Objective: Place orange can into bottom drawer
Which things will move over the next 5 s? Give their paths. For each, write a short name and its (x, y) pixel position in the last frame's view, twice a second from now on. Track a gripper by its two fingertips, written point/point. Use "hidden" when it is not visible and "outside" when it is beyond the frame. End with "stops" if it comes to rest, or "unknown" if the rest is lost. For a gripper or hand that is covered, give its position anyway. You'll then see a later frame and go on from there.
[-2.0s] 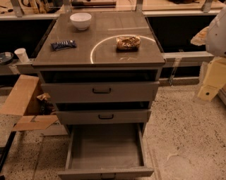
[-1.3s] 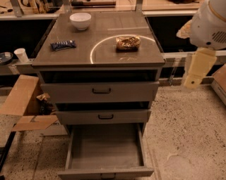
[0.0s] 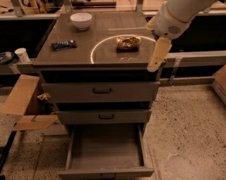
crushed orange can: (128, 43) (128, 43) (128, 43) (128, 43) (128, 43) (127, 42) (123, 40) (127, 34) (125, 35) (125, 41) (124, 55)
robot gripper with yellow fingers: (151, 70)/(146, 27) (143, 63)/(145, 26) (136, 59)/(141, 26) (130, 55)/(137, 25) (125, 54)/(133, 27) (123, 52)/(128, 34) (123, 50)/(124, 38) (127, 45)/(128, 31) (126, 47)/(127, 32) (126, 53)/(127, 38) (125, 66)/(127, 51)

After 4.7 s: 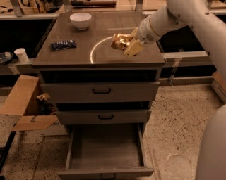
crushed orange can: (125, 43) (123, 61) (122, 79) (121, 93) (123, 103) (123, 113) (124, 124) (123, 126) (119, 132) (114, 140) (110, 148)
robot gripper with yellow fingers: (126, 55)/(127, 40) (125, 72)/(126, 57) (124, 89)/(125, 75) (123, 103)/(124, 90) (124, 112)/(125, 99) (125, 122)/(125, 110) (125, 133)/(125, 121) (124, 135)/(125, 122) (119, 141)/(120, 129) (113, 149)/(115, 138) (109, 156)/(111, 146)

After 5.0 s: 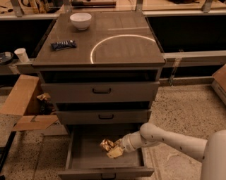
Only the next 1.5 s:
crushed orange can: (110, 148) (108, 151) (106, 151) (106, 149)
robot gripper with yellow fingers: (109, 156)/(111, 146) (107, 158)/(109, 148) (105, 159)/(107, 149) (105, 156)/(107, 147)

